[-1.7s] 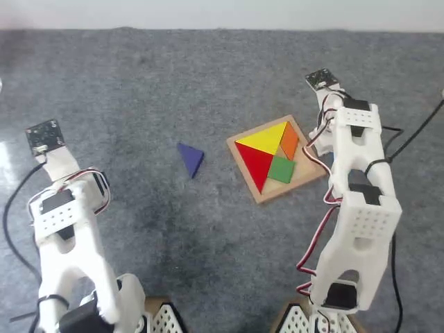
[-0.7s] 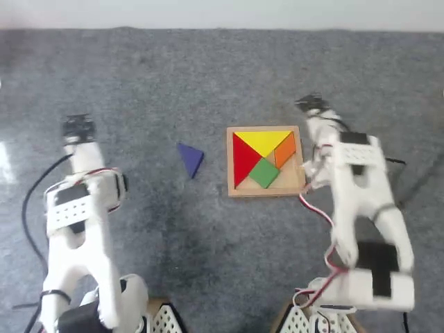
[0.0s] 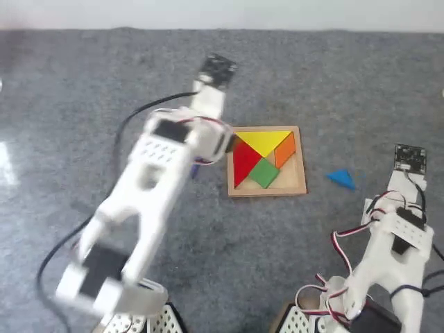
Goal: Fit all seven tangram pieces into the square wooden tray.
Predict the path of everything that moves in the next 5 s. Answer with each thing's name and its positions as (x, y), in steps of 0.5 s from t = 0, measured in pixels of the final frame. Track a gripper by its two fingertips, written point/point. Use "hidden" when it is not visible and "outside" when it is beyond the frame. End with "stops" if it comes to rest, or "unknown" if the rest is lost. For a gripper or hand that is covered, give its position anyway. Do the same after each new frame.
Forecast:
left gripper: (199, 137)/(234, 146) (223, 146)/(259, 160) (239, 160)/(269, 176) (246, 170)/(268, 186) (248, 170)/(269, 186) (224, 158)/(251, 168) (186, 139)/(224, 139) (176, 161)/(213, 159) stops
right gripper: (376, 215)/(386, 216) (376, 215)/(386, 216) (375, 215)/(385, 216) (374, 215)/(384, 216) (374, 215)/(384, 216) (367, 206)/(378, 207) (357, 192)/(369, 192) (266, 155)/(286, 158) (258, 163)/(280, 166) (250, 170)/(274, 173) (251, 174)/(276, 176)

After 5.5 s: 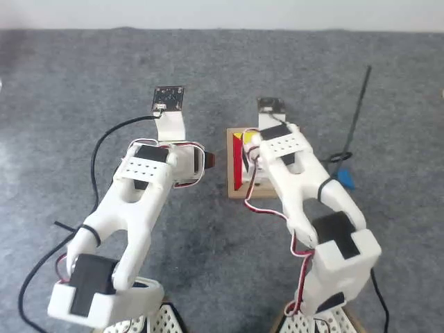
green square: hidden (284, 172) (305, 163) (318, 162) (318, 170) hidden hidden hidden hidden hidden (319, 173)
right gripper: (259, 176)/(282, 176) (269, 173)/(292, 174) (295, 160)/(317, 165) (303, 152)/(324, 155) (292, 149)/(312, 148) (268, 164)/(285, 160) (265, 163)/(280, 158) (263, 168)/(276, 163) (260, 173)/(273, 168) (265, 166)/(277, 162) (274, 166)/(286, 164)

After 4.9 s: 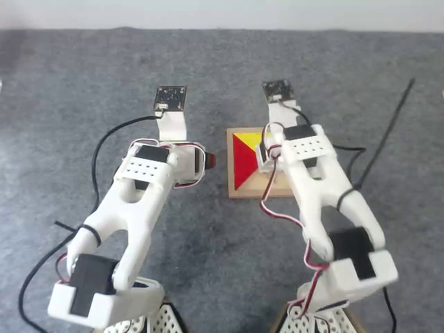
green square: (319, 173) hidden hidden hidden hidden hidden hidden (326, 181) stops
small natural wood triangle: (267, 172) (269, 171) (267, 172) (259, 177) stops
right gripper: (274, 166)/(286, 163) (275, 167)/(286, 165) (274, 167)/(285, 165) (268, 172)/(278, 169) (272, 165)/(282, 163) (276, 161)/(286, 159) (278, 165)/(287, 163) (278, 166)/(287, 164) (279, 153)/(288, 151) stops

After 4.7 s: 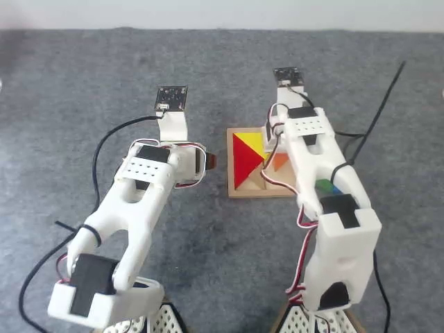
orange parallelogram: (284, 153) (283, 154) (280, 157) (277, 160) (275, 163) (275, 162) (268, 161) (269, 163) stops
right gripper: (278, 150)/(287, 148) (275, 151)/(284, 149) (271, 155)/(280, 153) (267, 159)/(276, 157) (264, 162)/(272, 160) (264, 163)/(273, 161) (264, 161)/(272, 159) (261, 161)/(270, 159) (259, 162)/(267, 160) (255, 167)/(264, 164) (256, 167)/(264, 165)

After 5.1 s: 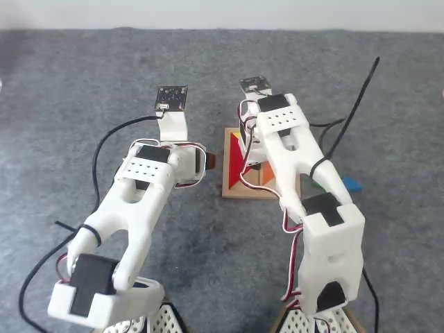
right gripper: (256, 167)/(264, 164) (257, 165)/(265, 163) (259, 163)/(267, 161) (258, 163)/(266, 161) (258, 168)/(266, 167) (265, 166)/(273, 165) (265, 163)/(273, 163) (266, 164)/(274, 163) (273, 163)/(281, 161) (265, 165)/(273, 163) (265, 169)/(273, 167)

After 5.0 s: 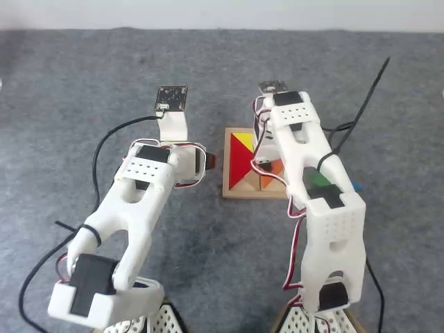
square wooden tray: (262, 163) (268, 164) (274, 164) (284, 165) (290, 165) stops
large red triangle: (239, 160) (247, 162) (253, 163) (263, 164) (268, 163) stops
large yellow triangle: (259, 142) (266, 143) (271, 143) (281, 144) (286, 144) stops
orange parallelogram: (272, 171) (279, 168) (285, 168) (295, 169) (299, 167) (302, 168) (306, 168) (312, 168) stops
green square: (325, 178) (325, 178) (330, 176) (339, 174) (345, 173) (344, 173) (344, 173) hidden hidden hidden hidden
small natural wood triangle: (253, 178) (262, 179) (268, 179) (277, 180) (282, 180) stops
small blue triangle: (350, 186) hidden hidden hidden hidden hidden (360, 194) (357, 198) hidden hidden (357, 198)
right gripper: (265, 169)/(273, 167) (271, 164)/(279, 162) (278, 163)/(285, 162) (288, 162)/(296, 161) (301, 161)/(309, 160) (300, 160)/(308, 158) (282, 159)/(290, 159) (307, 153)/(316, 153) (302, 162)/(312, 162) (298, 165)/(307, 167) (298, 164)/(307, 167)

